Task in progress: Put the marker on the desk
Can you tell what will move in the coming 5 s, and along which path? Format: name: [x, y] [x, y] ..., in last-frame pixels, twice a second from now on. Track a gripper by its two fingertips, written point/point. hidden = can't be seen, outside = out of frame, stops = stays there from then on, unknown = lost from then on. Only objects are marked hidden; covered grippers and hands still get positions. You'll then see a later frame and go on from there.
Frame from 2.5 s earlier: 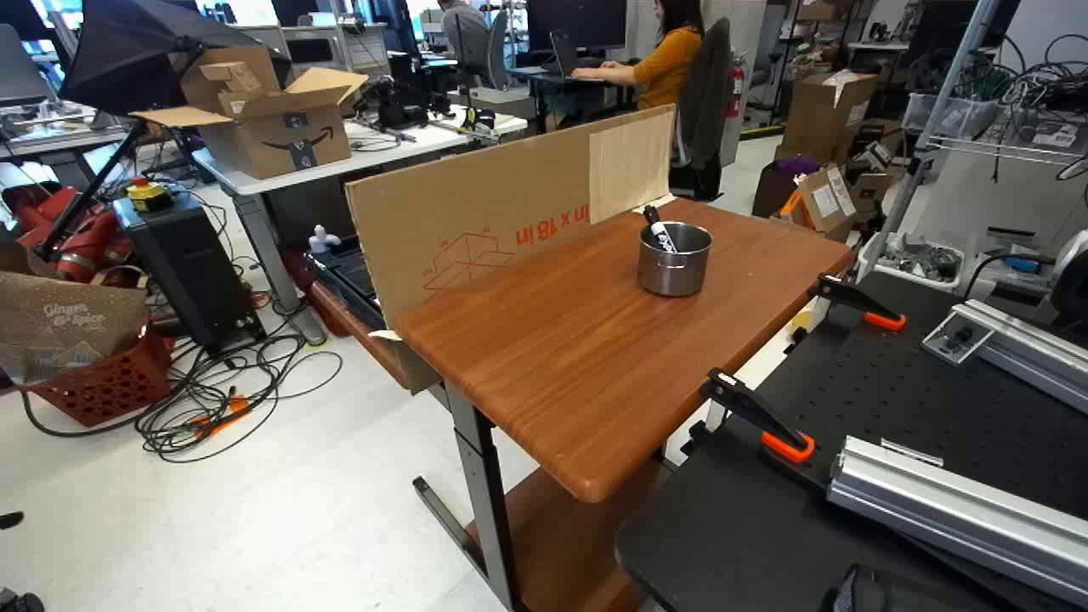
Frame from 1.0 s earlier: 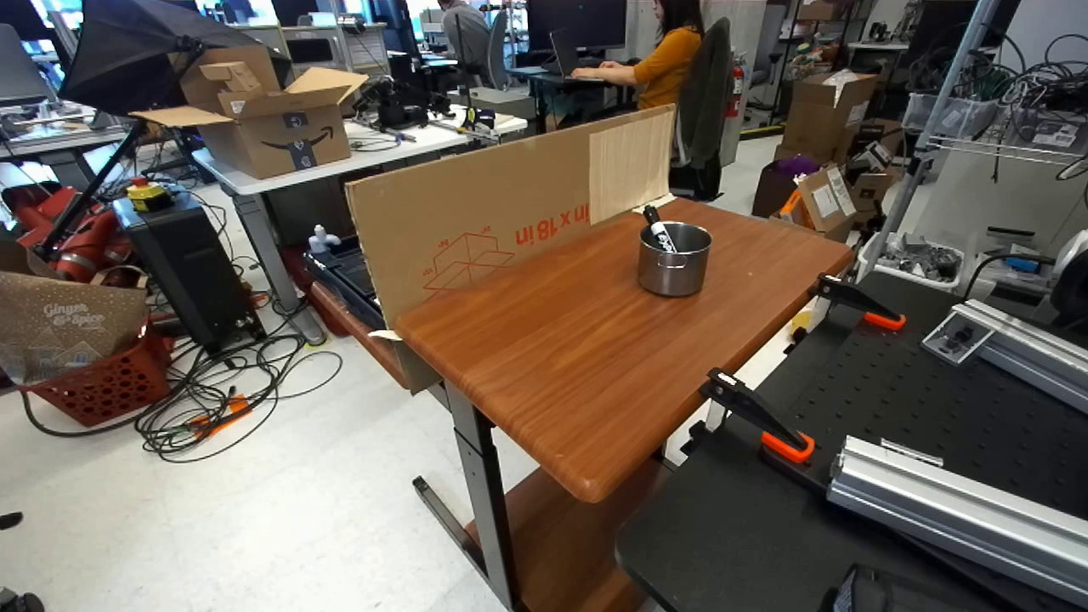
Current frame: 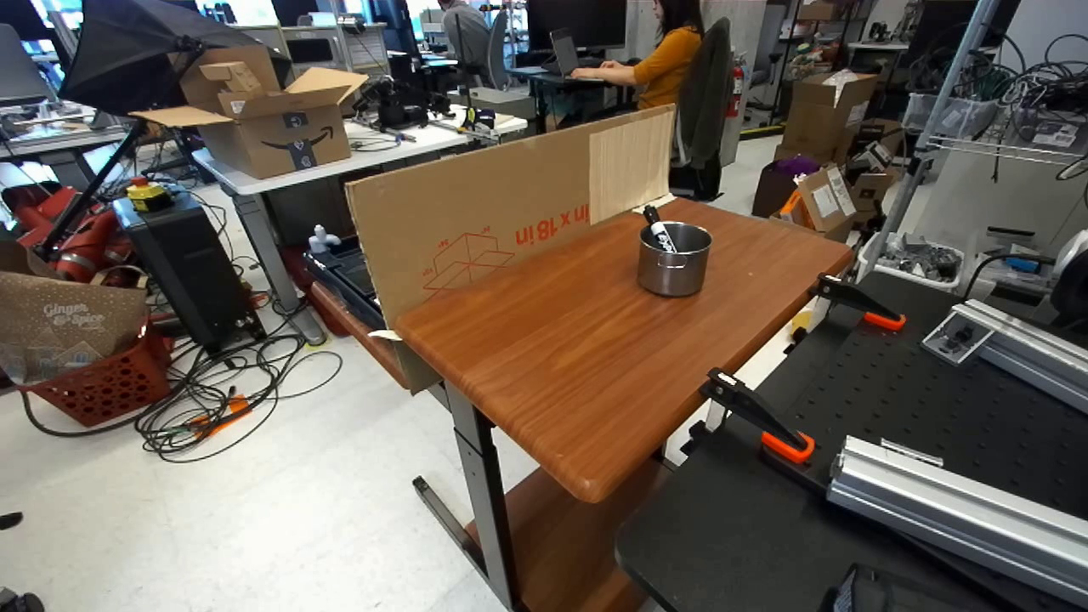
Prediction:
gripper: outside outside outside outside outside [846, 1]/outside [811, 56]/[736, 44] [735, 111]/[667, 108] [701, 145]/[640, 149] [701, 173]/[643, 183] [698, 196]/[641, 208]

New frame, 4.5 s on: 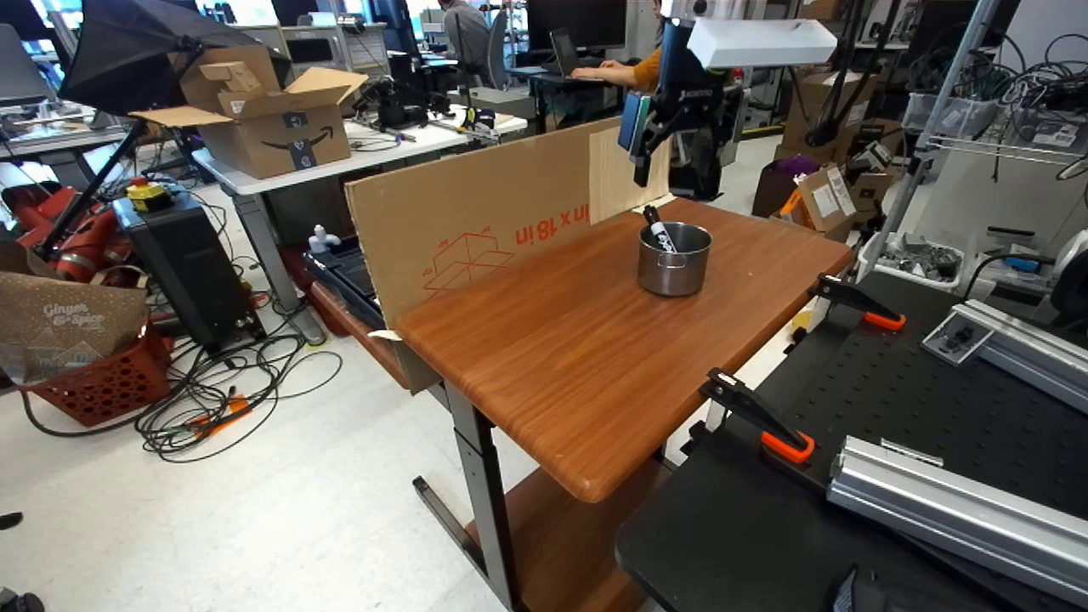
black and white marker: [663, 240] [663, 240] [663, 240] [666, 241] [666, 240] [668, 240] [665, 240] [667, 240] [665, 218] [660, 190] [678, 143]
gripper: [701, 175]/[643, 184] [698, 198]/[641, 210] [680, 214]/[641, 223] [664, 220]/[655, 222] [661, 219]/[661, 220] [672, 212]/[644, 218] [689, 203]/[634, 215] [676, 214]/[644, 222] [666, 220]/[654, 222] [653, 203]/[641, 205] [675, 109]/[663, 111]

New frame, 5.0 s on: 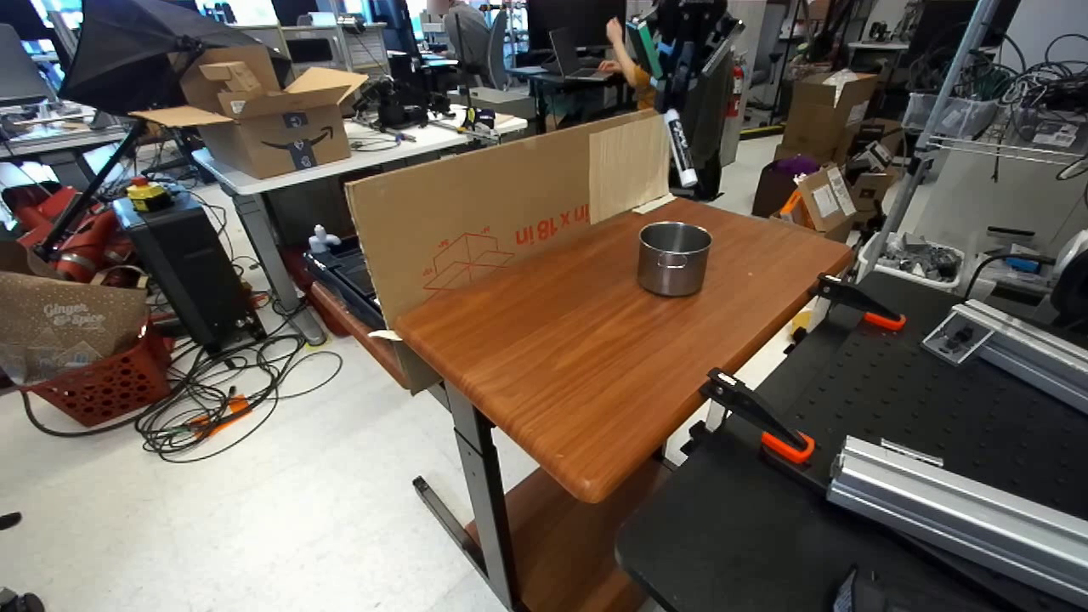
black and white marker: [678, 143] [749, 150] [784, 180] [770, 207] [750, 228] [744, 238] stops
gripper: [675, 109]/[663, 111] [744, 120]/[732, 121] [776, 156]/[765, 158] [763, 182]/[752, 184] [746, 204]/[735, 205] [736, 223]/[726, 224] [734, 228]/[724, 229] [735, 225]/[709, 229] [749, 199]/[701, 206] [751, 163]/[702, 168] [754, 154]/[705, 158]

